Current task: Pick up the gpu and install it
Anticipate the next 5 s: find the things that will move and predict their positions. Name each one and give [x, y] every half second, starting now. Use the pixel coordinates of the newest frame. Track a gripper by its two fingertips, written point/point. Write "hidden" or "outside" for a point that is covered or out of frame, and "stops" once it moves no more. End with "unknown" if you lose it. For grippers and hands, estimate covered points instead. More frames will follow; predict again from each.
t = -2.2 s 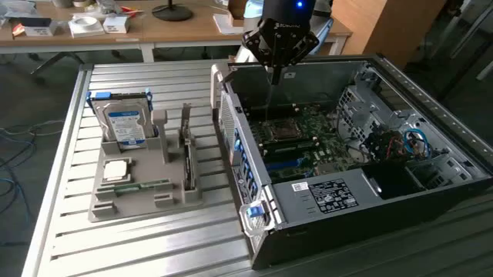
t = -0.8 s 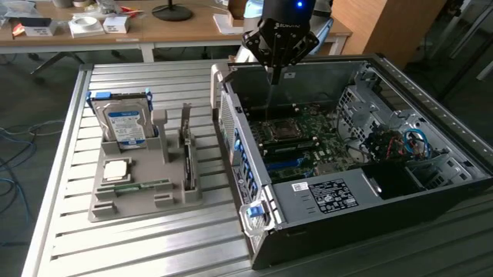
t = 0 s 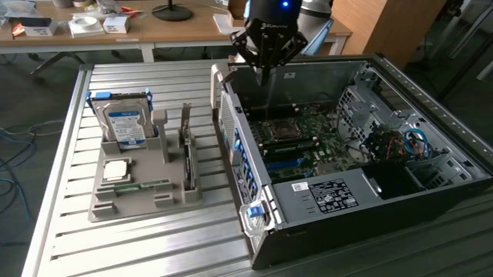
gripper: [264, 82]/[264, 82] [252, 84]/[252, 84] [241, 85]/[240, 85] [228, 87]/[228, 87] [216, 88]/[215, 88] [203, 90]/[202, 90] [195, 91]/[194, 91] [194, 91]/[194, 91] [193, 92]/[192, 92] [190, 95]/[189, 95] [189, 99]/[189, 99]

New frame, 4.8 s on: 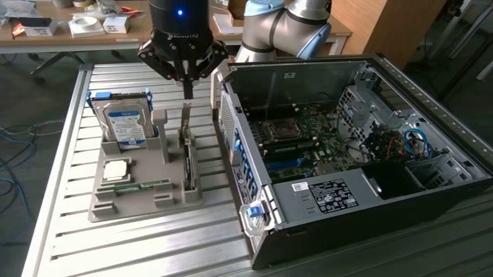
gripper: [189, 97]/[189, 97] [189, 102]/[188, 102] [188, 105]/[187, 105] [187, 106]/[187, 106] [187, 106]/[187, 106] [191, 105]/[183, 106] [195, 105]/[179, 106] [195, 108]/[180, 109] [196, 110]/[180, 112] [196, 111]/[180, 113] [196, 115]/[180, 116]

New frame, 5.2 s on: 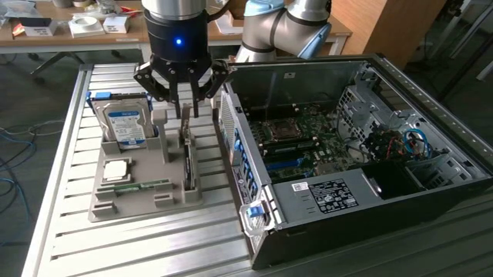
gripper: [196, 116]/[181, 117] [196, 119]/[181, 120] [196, 121]/[181, 122] [196, 122]/[181, 124] [196, 125]/[182, 126] [196, 125]/[182, 127] [197, 128]/[182, 129] stops

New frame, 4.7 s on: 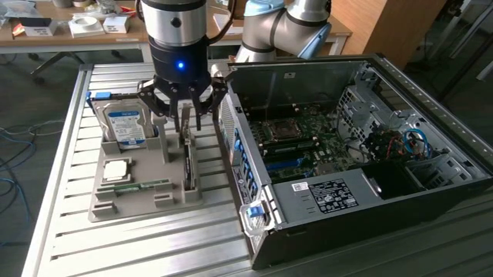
gripper: [199, 129]/[180, 130] [199, 131]/[180, 133] [199, 135]/[181, 136] [199, 138]/[181, 139] [199, 141]/[181, 142] [199, 143]/[182, 145] [199, 145]/[182, 147] [199, 146]/[182, 148] [199, 147]/[182, 149] [199, 149]/[182, 151] [199, 152]/[183, 153]

